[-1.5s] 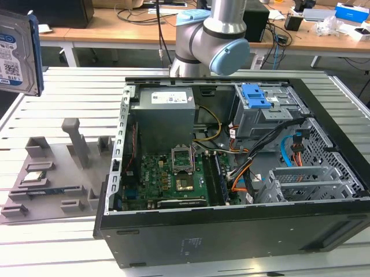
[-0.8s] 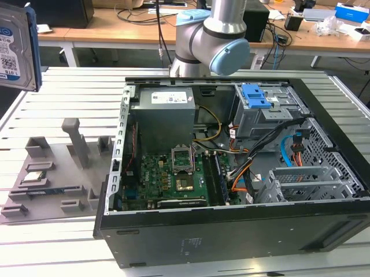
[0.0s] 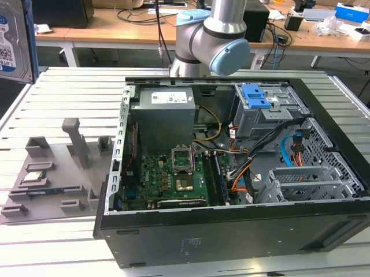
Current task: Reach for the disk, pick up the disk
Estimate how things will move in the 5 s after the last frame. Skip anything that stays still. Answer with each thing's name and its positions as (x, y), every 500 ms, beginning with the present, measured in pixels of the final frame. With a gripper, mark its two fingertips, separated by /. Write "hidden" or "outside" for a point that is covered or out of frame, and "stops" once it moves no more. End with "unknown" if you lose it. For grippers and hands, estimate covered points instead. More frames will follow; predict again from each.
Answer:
hard disk in blue caddy: (2, 34) (1, 26) (0, 18) (0, 16) (0, 16) (2, 15) (5, 15) (12, 15) (22, 15) (38, 16) (52, 16)

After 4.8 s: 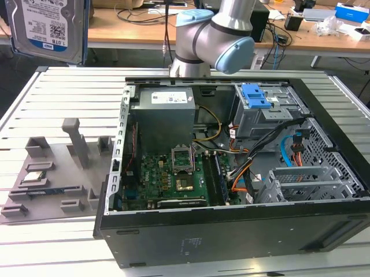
hard disk in blue caddy: (47, 16) (58, 16) (69, 17) (79, 17) (90, 17) (103, 17) (117, 18) (131, 18) (146, 18) (159, 19) (171, 19)

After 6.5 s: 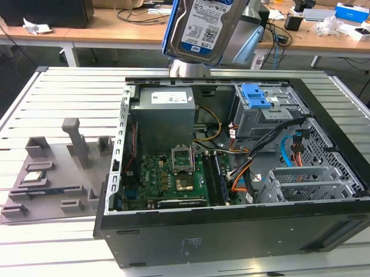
hard disk in blue caddy: (208, 20) (217, 20) (231, 20) (243, 21) (255, 21) (267, 21) (275, 22) (285, 22) (295, 23) (306, 23) (312, 23)
gripper: outside outside outside/(231, 1) outside/(246, 1) outside/(255, 2) outside/(269, 2) outside/(279, 3) outside/(288, 3) outside/(300, 4) outside/(311, 4) outside/(323, 5)

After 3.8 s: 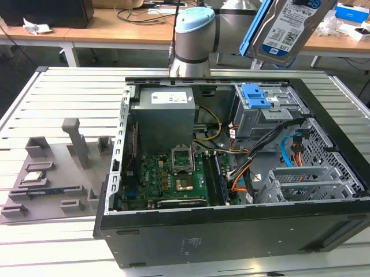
hard disk in blue caddy: (291, 23) (302, 23) (310, 23) (316, 24) (317, 24) (318, 26) (320, 27) (321, 28) (322, 30) (323, 31) (325, 32)
gripper: outside/(295, 3) outside/(305, 4) outside/(319, 5) outside/(323, 5) outside/(324, 5) (317, 1)/(326, 7) (318, 2)/(327, 8) (319, 3)/(329, 9) (321, 4)/(330, 10) (322, 5)/(332, 11) (324, 6)/(334, 13)

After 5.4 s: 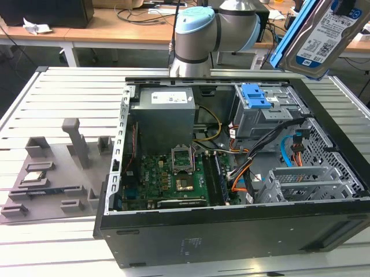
hard disk in blue caddy: (327, 34) (328, 35) (329, 37) (331, 38) (332, 40) (334, 42) (335, 44) (337, 48) (339, 54) (342, 61) (345, 69)
gripper: (325, 7)/(335, 14) (327, 9)/(338, 16) (329, 10)/(340, 17) (330, 11)/(341, 18) (332, 13)/(343, 19) (333, 14)/(345, 21) (335, 15)/(347, 22) (338, 17)/(349, 25) (336, 25)/(348, 33) (339, 32)/(351, 40) (346, 40)/(359, 49)

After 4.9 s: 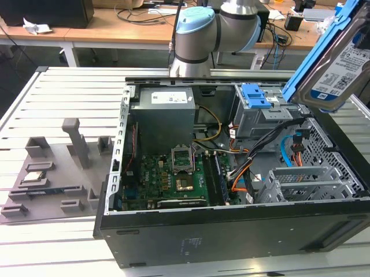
hard disk in blue caddy: (345, 68) (349, 74) (353, 80) (358, 86) (362, 95) (366, 105) (368, 115) (369, 126) (369, 135) (369, 143) (369, 145)
gripper: (344, 39)/(357, 47) (349, 44)/(363, 54) (357, 52)/outside (362, 57)/outside (369, 64)/outside outside outside outside outside outside outside

